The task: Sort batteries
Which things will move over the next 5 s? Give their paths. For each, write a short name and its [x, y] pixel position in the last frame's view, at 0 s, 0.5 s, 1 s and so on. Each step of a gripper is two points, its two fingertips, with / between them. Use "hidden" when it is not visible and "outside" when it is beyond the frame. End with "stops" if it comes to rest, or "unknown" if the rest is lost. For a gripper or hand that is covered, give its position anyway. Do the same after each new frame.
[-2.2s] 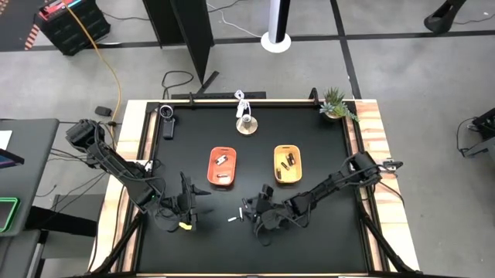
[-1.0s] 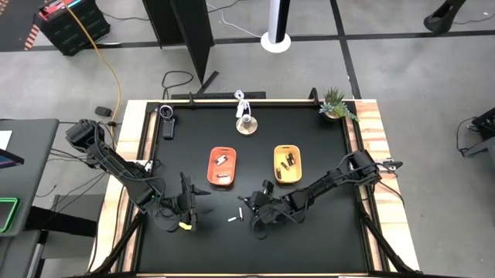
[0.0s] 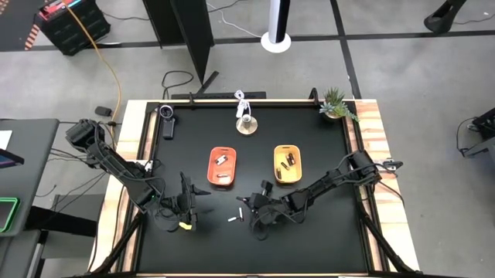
black battery: [241, 198] [242, 188] [280, 168] hidden hidden hidden hidden hidden hidden hidden hidden
white battery: [233, 219] [233, 219] [233, 219] [233, 219] [233, 219] [233, 219] [233, 219] [233, 219] [230, 213] [225, 188] [224, 177]
left gripper: [211, 193]/[213, 210] [211, 195]/[213, 212] [219, 206]/[217, 223] [224, 212]/[221, 228] [230, 215]/[226, 232] [233, 215]/[231, 230] [233, 216]/[234, 224] [233, 217]/[234, 222] [232, 211]/[233, 216] [225, 186]/[226, 191] [225, 184]/[225, 193]
right gripper: [241, 201]/[243, 197] [243, 190]/[245, 187] [279, 170]/[282, 168] [284, 164]/[288, 161] [282, 168]/[290, 161] [280, 170]/[290, 161] [280, 171]/[290, 161] [280, 171]/[290, 161] [279, 171]/[290, 161] [273, 173]/[284, 162] [265, 177]/[275, 166]

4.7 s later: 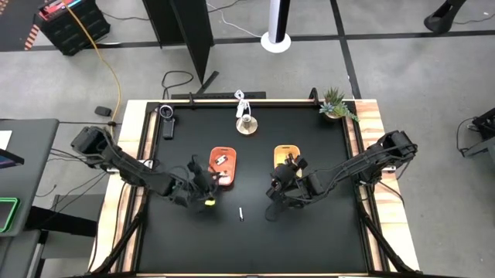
white battery: [241, 214] [241, 214] [241, 214] [241, 214] [242, 215] [242, 212] [236, 196] [230, 179] [228, 168] [230, 166] [231, 165]
left gripper: [220, 172]/[223, 177] [228, 192]/[226, 205] [239, 208]/[234, 221] [242, 212]/[237, 222] [243, 213]/[239, 219] [243, 211]/[240, 214] [237, 194]/[235, 198] [230, 177]/[230, 181] [225, 166]/[225, 172] [219, 163]/[221, 175] [210, 166]/[211, 176]
right gripper: [270, 175]/[281, 164] [262, 179]/[270, 168] [261, 180]/[268, 169] [261, 180]/[268, 169] [261, 180]/[268, 169] [261, 180]/[268, 169] [260, 180]/[268, 169] [259, 181]/[267, 169] [258, 183]/[265, 171] [255, 187]/[260, 175] [267, 186]/[270, 177]

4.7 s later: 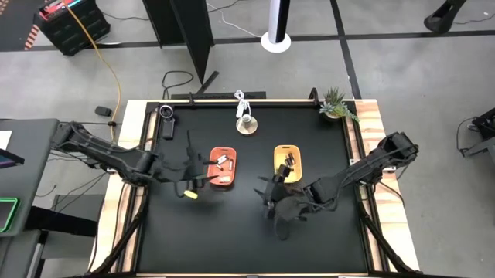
left gripper: [217, 162]/[219, 176] [205, 168]/[206, 176] [193, 175]/[193, 176] stops
right gripper: [254, 189]/[258, 177] [275, 183]/[278, 176] [297, 178]/[297, 176] [302, 174]/[302, 172] [309, 171]/[309, 169] stops

